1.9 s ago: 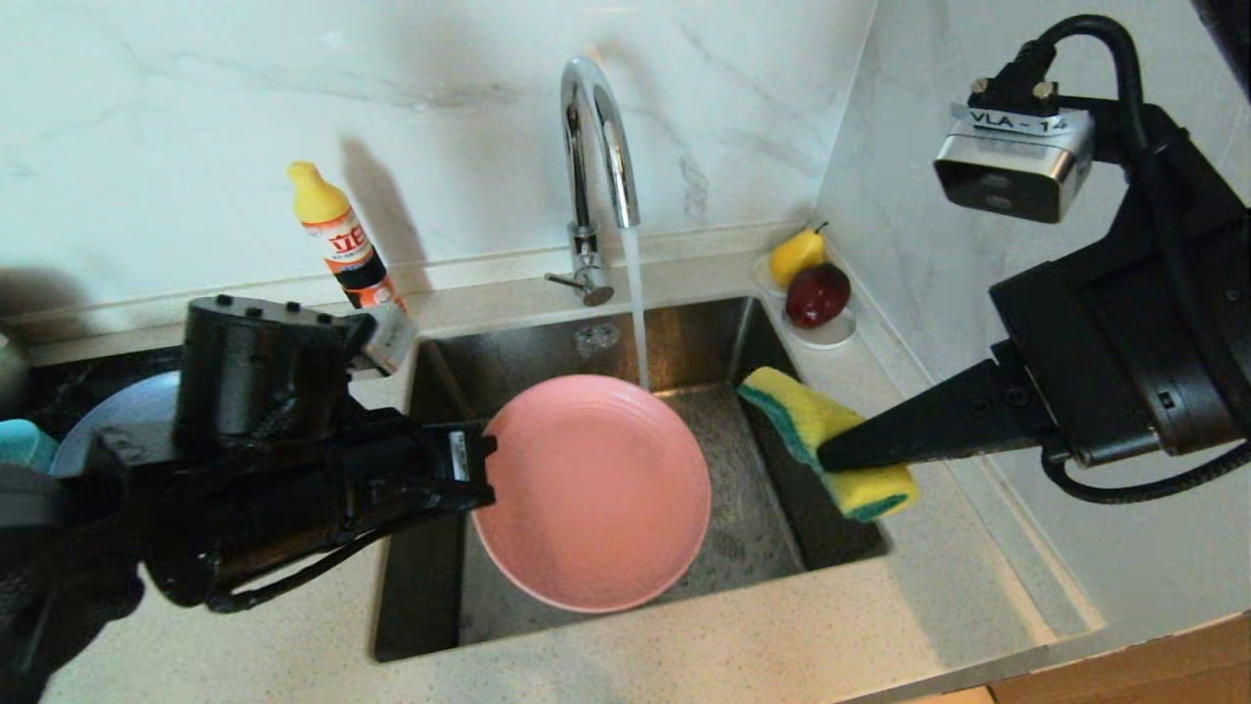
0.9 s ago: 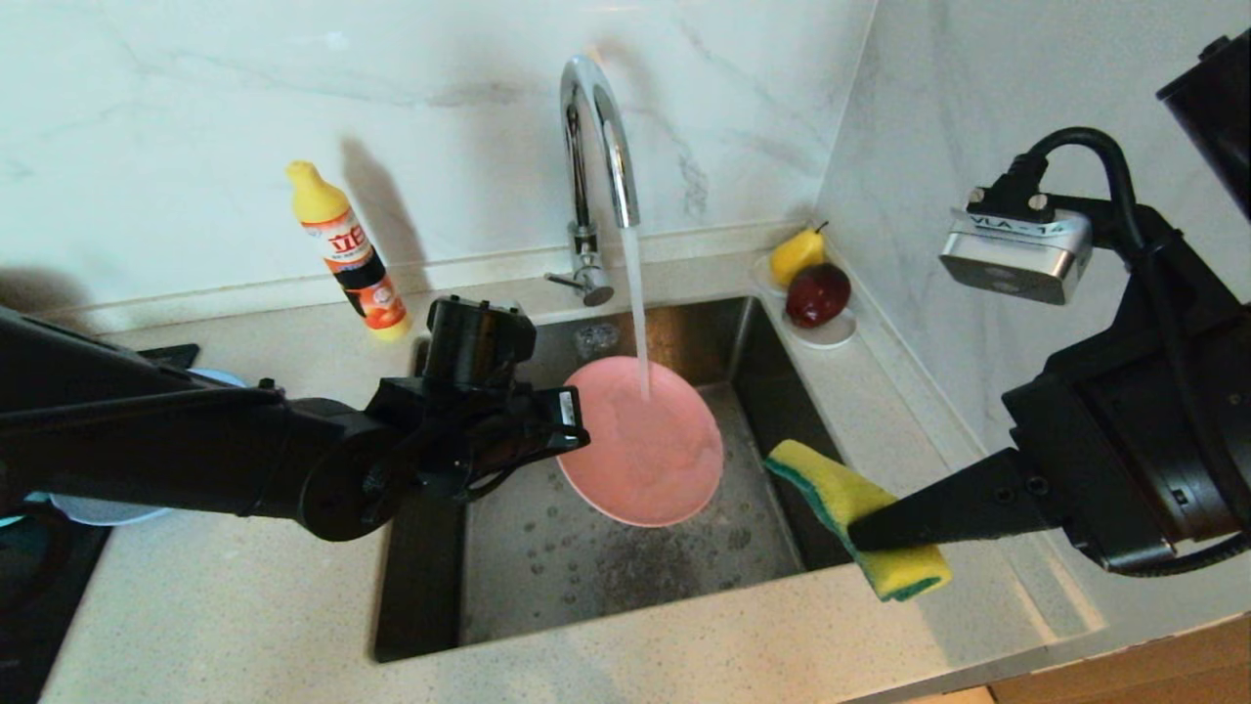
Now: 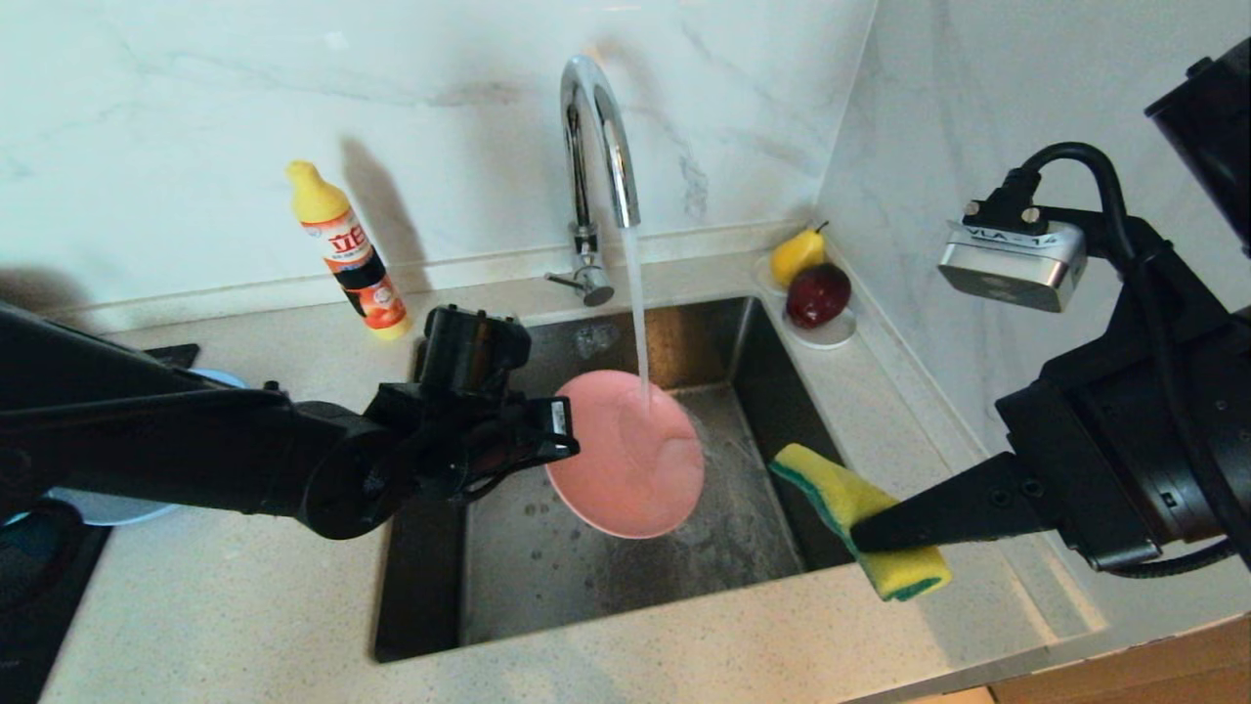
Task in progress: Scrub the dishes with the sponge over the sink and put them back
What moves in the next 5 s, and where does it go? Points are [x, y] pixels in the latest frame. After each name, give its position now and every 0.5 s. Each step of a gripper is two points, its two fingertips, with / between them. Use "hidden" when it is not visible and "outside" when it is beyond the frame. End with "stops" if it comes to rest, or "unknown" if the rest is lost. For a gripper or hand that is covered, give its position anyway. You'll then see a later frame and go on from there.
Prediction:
pink plate: [623, 454] [531, 416] [448, 370] [373, 327] [340, 360] [229, 399] [173, 460] [149, 511] [167, 544] [184, 572] [180, 588]
yellow and green sponge: [860, 520] [848, 523] [840, 528] [835, 534] stops
robot's left gripper: [542, 417]/[543, 417] [449, 380]/[450, 380] [344, 337]/[345, 337] [266, 272]/[268, 273] [232, 309]/[234, 309] [102, 373]/[104, 372] [16, 478]/[17, 477] outside [57, 597]/[58, 596] [41, 617]/[43, 615] [58, 641]/[59, 639]
robot's right gripper: [859, 552]/[861, 552] [846, 554]/[848, 554] [835, 561]/[837, 561] [830, 566]/[832, 566] [829, 561]/[831, 561] stops

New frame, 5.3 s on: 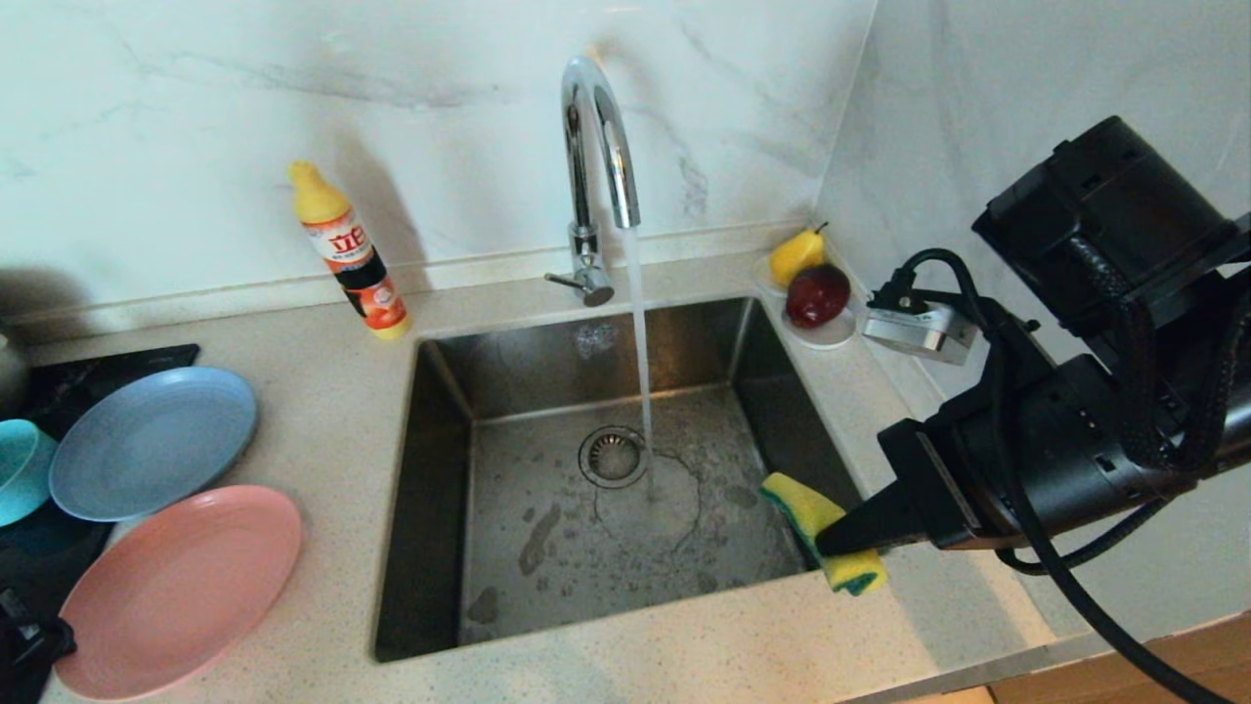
yellow and green sponge: [823, 532] [820, 524] [817, 516] [828, 521] [835, 508] [835, 505] [843, 510] [848, 509] [860, 512] [889, 501] [919, 493]
robot's left gripper: [56, 656]/[58, 655] [45, 672]/[69, 652] outside/[77, 578] [31, 463]/[78, 436] [244, 305]/[245, 305] [231, 259]/[232, 259] outside outside outside stops
robot's right gripper: [819, 556]/[821, 556] [810, 549]/[812, 549] [812, 540]/[814, 540] [823, 540]/[825, 541] [831, 533]/[832, 533] [831, 526]/[833, 526] [840, 534]/[842, 534] [842, 532]/[843, 532] [854, 535]/[856, 535] [888, 522]/[890, 522] [909, 514]/[912, 514]

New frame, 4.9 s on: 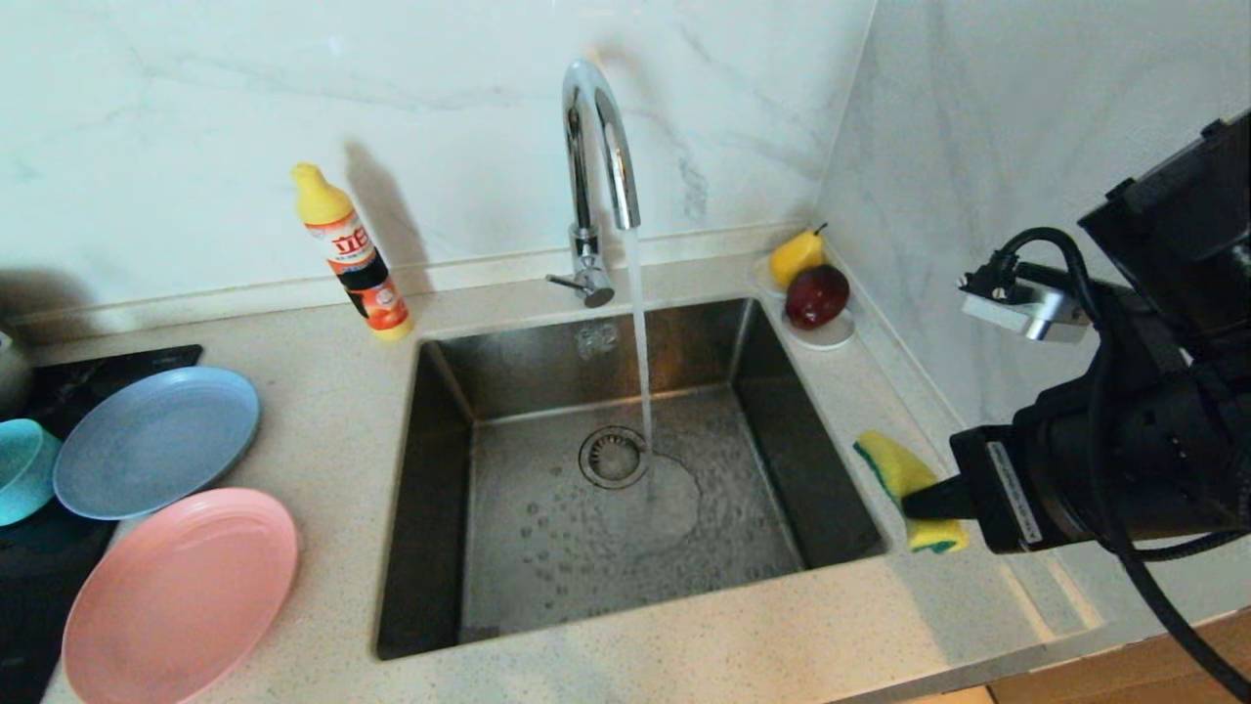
yellow and green sponge: [911, 491] [937, 503] [946, 532] hidden hidden hidden [936, 528] hidden hidden hidden hidden
robot's right gripper: [906, 514]/[908, 513] [934, 528]/[937, 528] [937, 566]/[939, 566] [932, 596]/[934, 595] [924, 601]/[926, 600] [927, 590]/[929, 589] [928, 559]/[930, 558] [923, 555]/[925, 555] [911, 552]/[923, 549] [883, 557]/[950, 543] [862, 545]/[952, 531]

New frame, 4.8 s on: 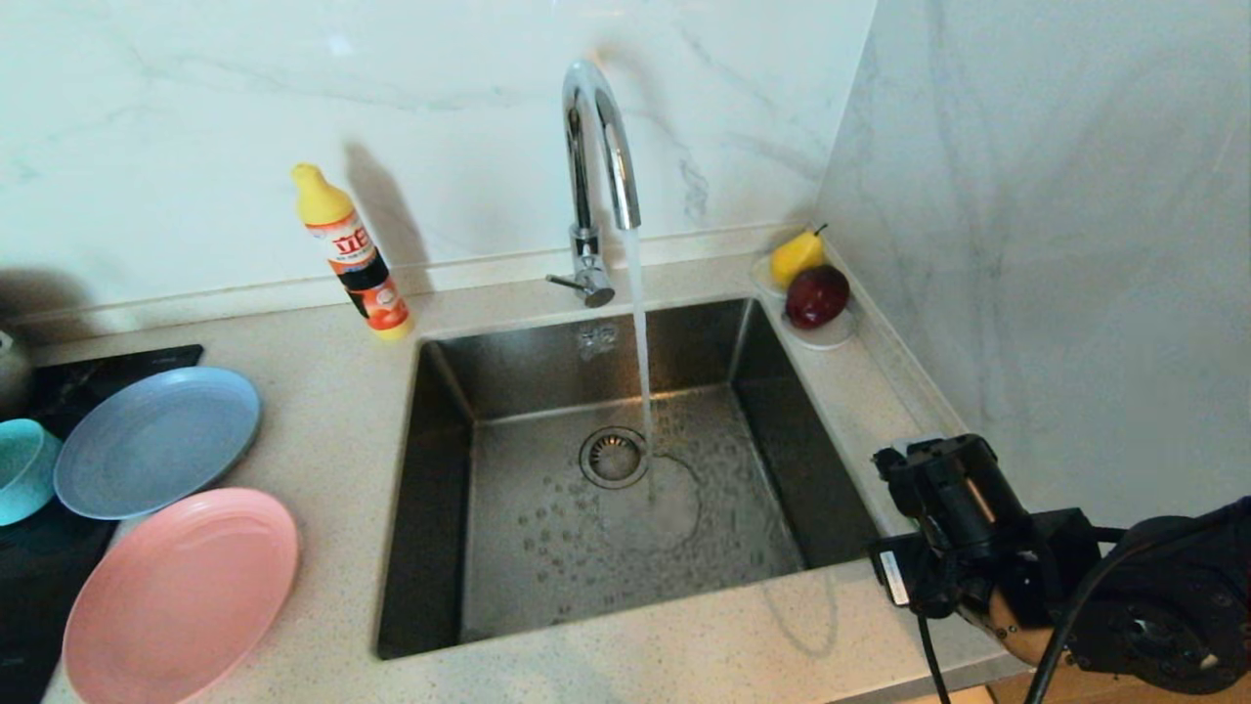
robot's right gripper: [868, 553]/[951, 536] [859, 527]/[957, 515] [880, 506]/[960, 498] [918, 475]/[921, 474] [1005, 504]/[1007, 503] [1153, 619]/[1154, 616] outside outside outside stops

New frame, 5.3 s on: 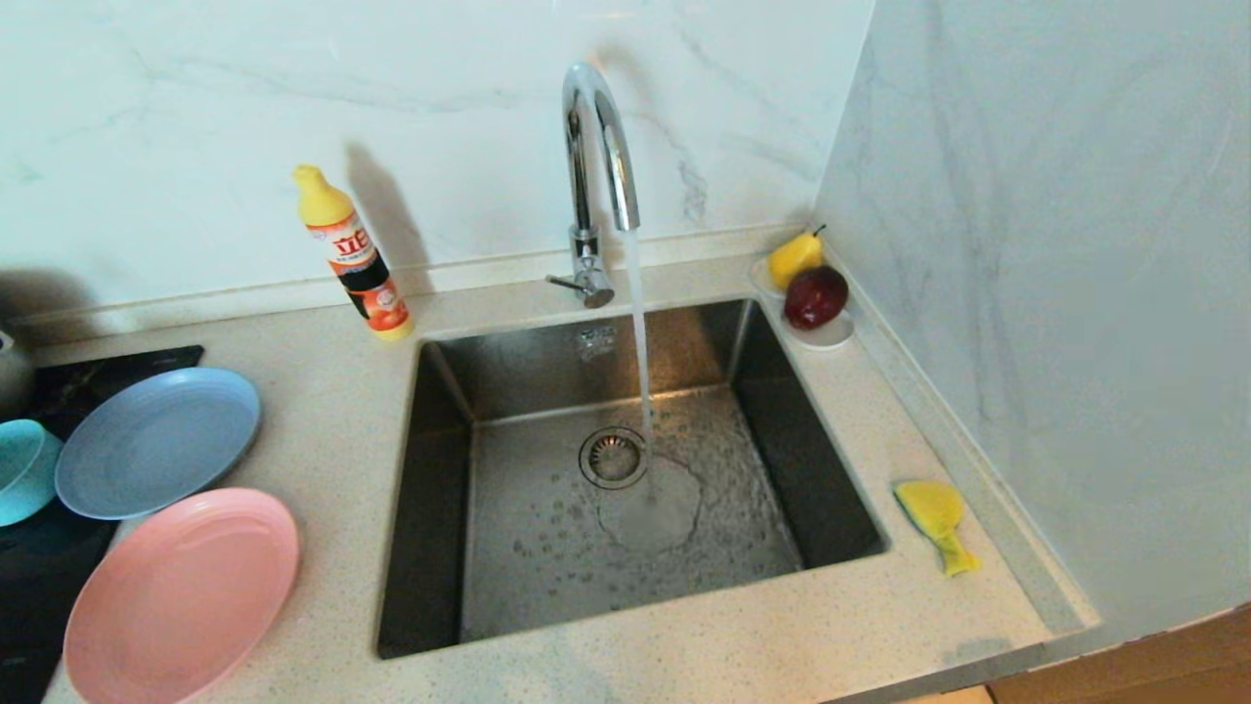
robot's left gripper: outside outside [289, 361]/[290, 361] [460, 360]/[461, 360] [517, 353]/[518, 352] [525, 340]/[526, 340] [532, 311]/[533, 311] [553, 295]/[554, 294] stops

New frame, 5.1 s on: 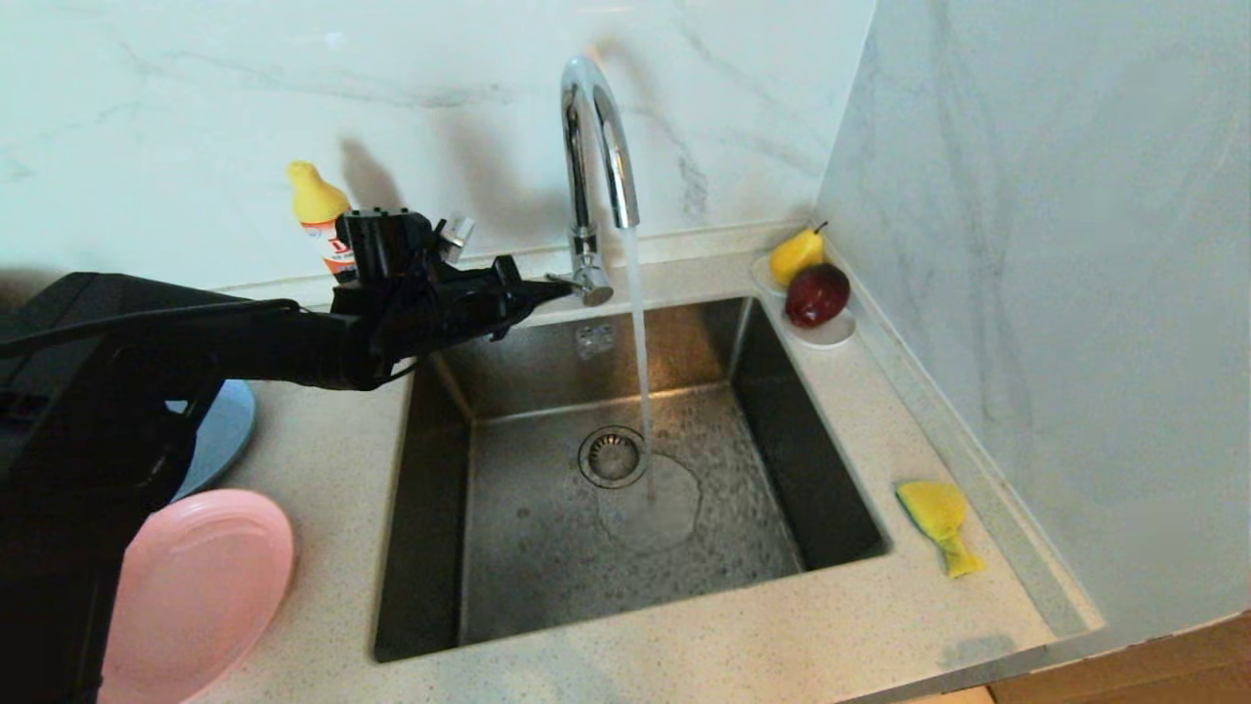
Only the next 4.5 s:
robot's left gripper: [561, 288]/[562, 288] [564, 281]/[564, 281] [562, 277]/[562, 276] [561, 274]/[561, 273] [555, 270]/[555, 270] [546, 262]/[546, 261] [443, 212]/[444, 211] [130, 241]/[132, 241] outside outside

